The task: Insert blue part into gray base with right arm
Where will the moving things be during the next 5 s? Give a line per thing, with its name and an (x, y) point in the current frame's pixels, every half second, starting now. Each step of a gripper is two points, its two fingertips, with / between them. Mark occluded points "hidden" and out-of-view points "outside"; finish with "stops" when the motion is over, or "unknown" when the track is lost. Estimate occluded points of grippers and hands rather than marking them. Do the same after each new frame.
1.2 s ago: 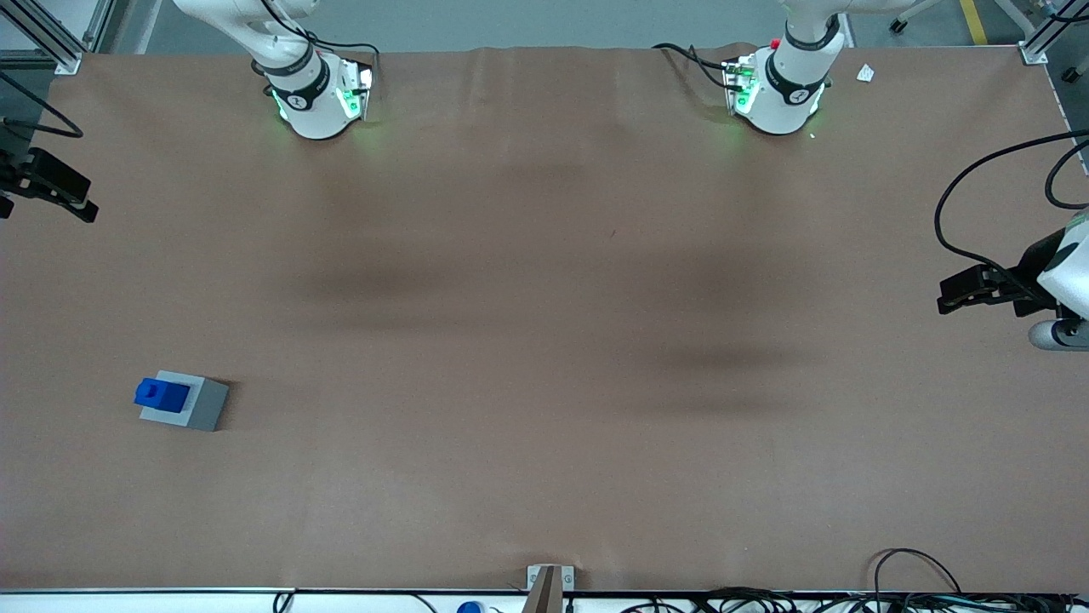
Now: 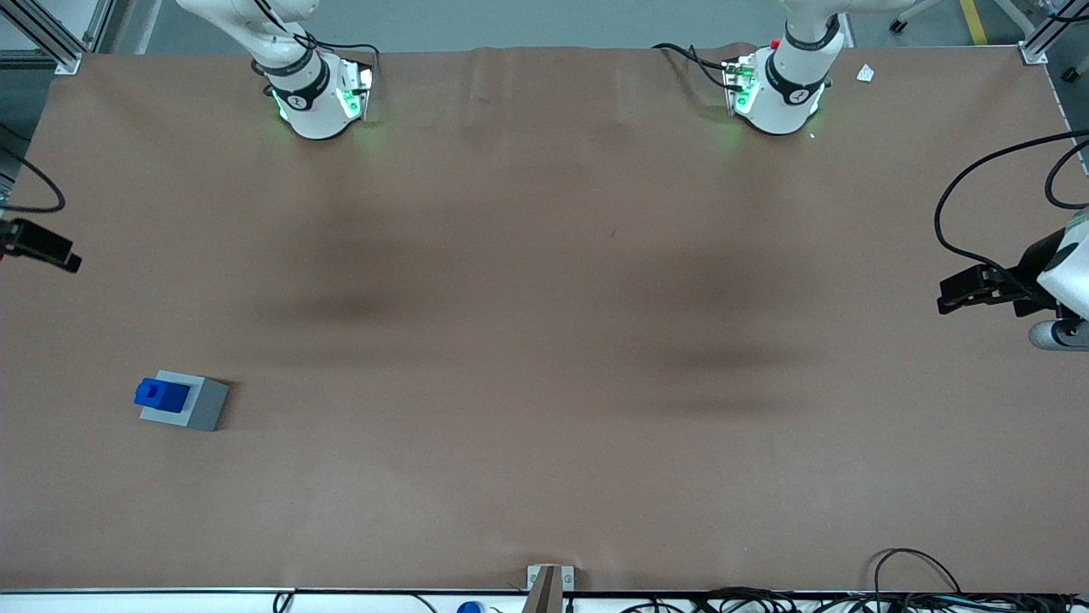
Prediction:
gripper: (8, 255)/(77, 264) (30, 312)/(92, 322) (74, 376)/(128, 386) (98, 395)/(147, 406) (122, 406)/(168, 417) (129, 397)/(173, 409) (137, 396)/(178, 406) (139, 397)/(174, 405) (143, 398)/(170, 403) (144, 398)/(169, 403) (130, 389)/(155, 394)

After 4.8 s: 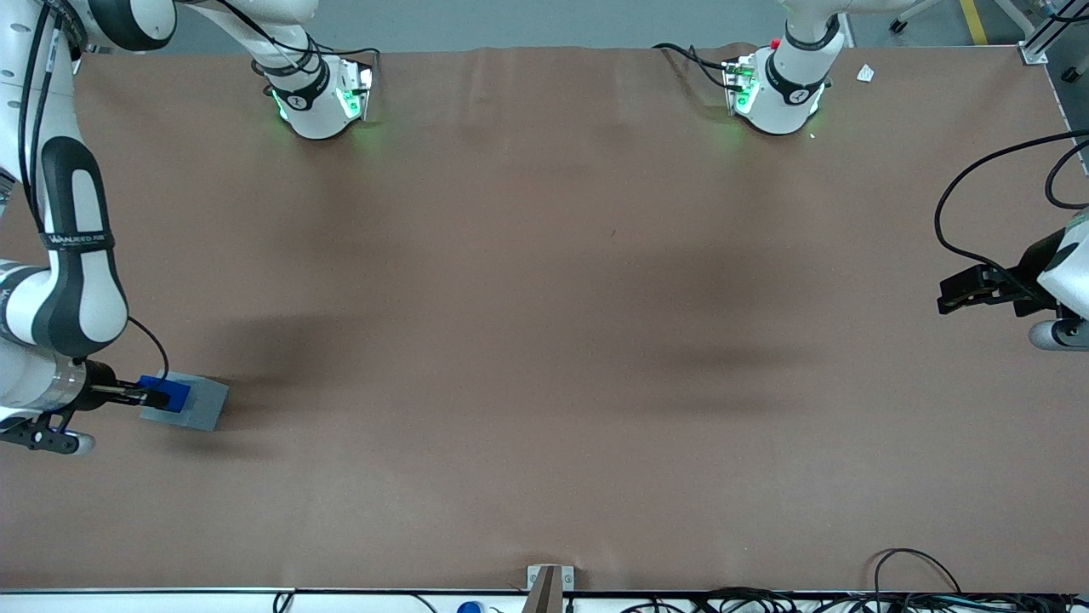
blue block: (162, 395) (163, 393) (225, 405) (270, 407) (290, 406) (306, 403) stops
gripper: (141, 395)/(166, 400) (138, 395)/(164, 400) (206, 410)/(232, 412) (251, 409)/(276, 411) (271, 410)/(295, 412) (288, 406)/(311, 407) (291, 403)/(321, 408) (279, 405)/(322, 412) (241, 420)/(286, 429) (140, 370)/(192, 379) (44, 282)/(105, 286)

